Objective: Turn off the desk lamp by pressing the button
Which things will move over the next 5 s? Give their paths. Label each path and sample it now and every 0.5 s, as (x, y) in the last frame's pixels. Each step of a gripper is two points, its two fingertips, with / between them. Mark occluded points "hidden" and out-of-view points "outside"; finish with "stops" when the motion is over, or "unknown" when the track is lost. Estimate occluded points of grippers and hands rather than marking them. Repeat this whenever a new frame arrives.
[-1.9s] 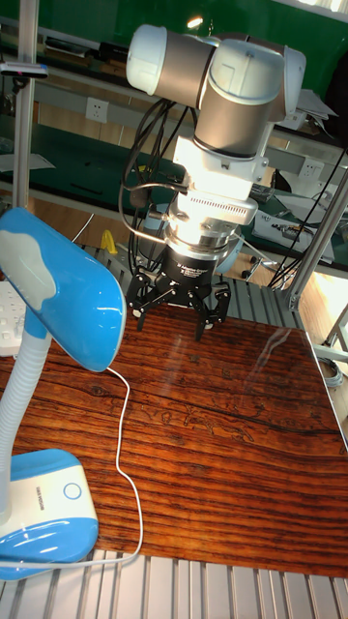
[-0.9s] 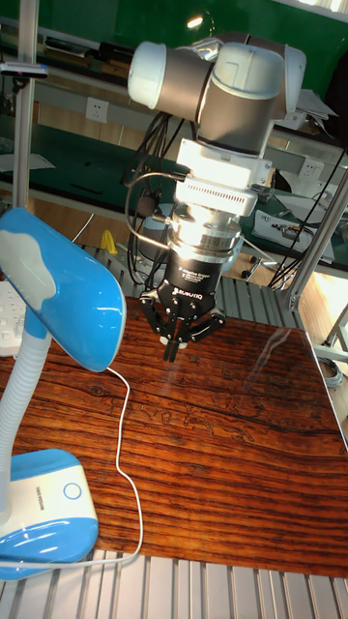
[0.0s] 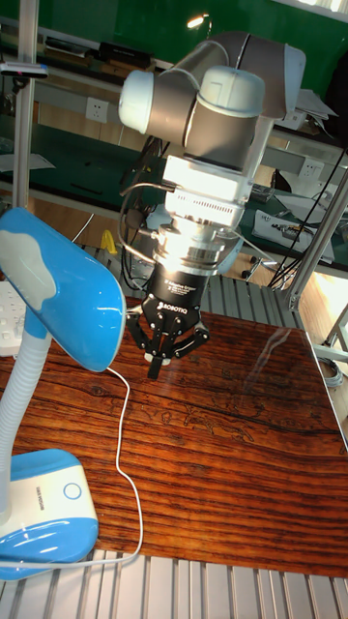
black two-finger robot gripper: (150, 377)/(155, 378) (147, 383)/(153, 385) (146, 382)/(151, 383) (144, 382)/(149, 383) (140, 385)/(145, 386) (129, 390)/(134, 391) (117, 400)/(122, 401) (101, 410)/(106, 411) (90, 419)/(95, 420) (84, 435)/(89, 436) (84, 449)/(88, 450)

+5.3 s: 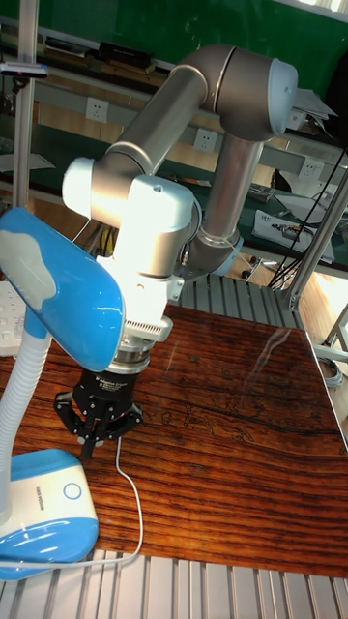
black two-finger robot gripper: (83, 457)/(88, 459) (90, 461)/(94, 462) (96, 464)/(101, 465) (96, 465)/(101, 466) (90, 466)/(95, 467) (83, 469)/(88, 470) (78, 474)/(83, 475) (74, 485)/(79, 486) (72, 493)/(76, 494) (70, 496)/(75, 497) (68, 498)/(73, 499)

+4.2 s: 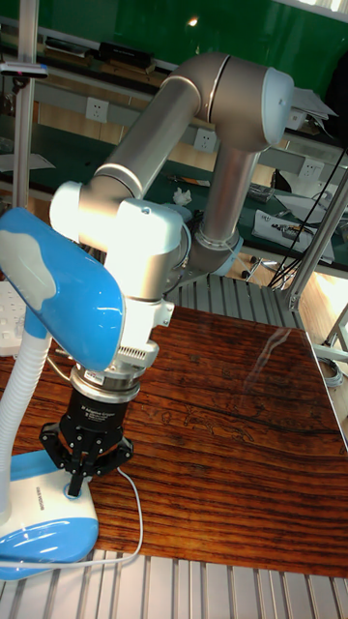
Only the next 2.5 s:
black two-finger robot gripper: (71, 495)/(76, 496) (69, 497)/(74, 498) (67, 499)/(72, 500) (66, 500)/(71, 502) (72, 486)/(77, 487) (74, 480)/(79, 481)

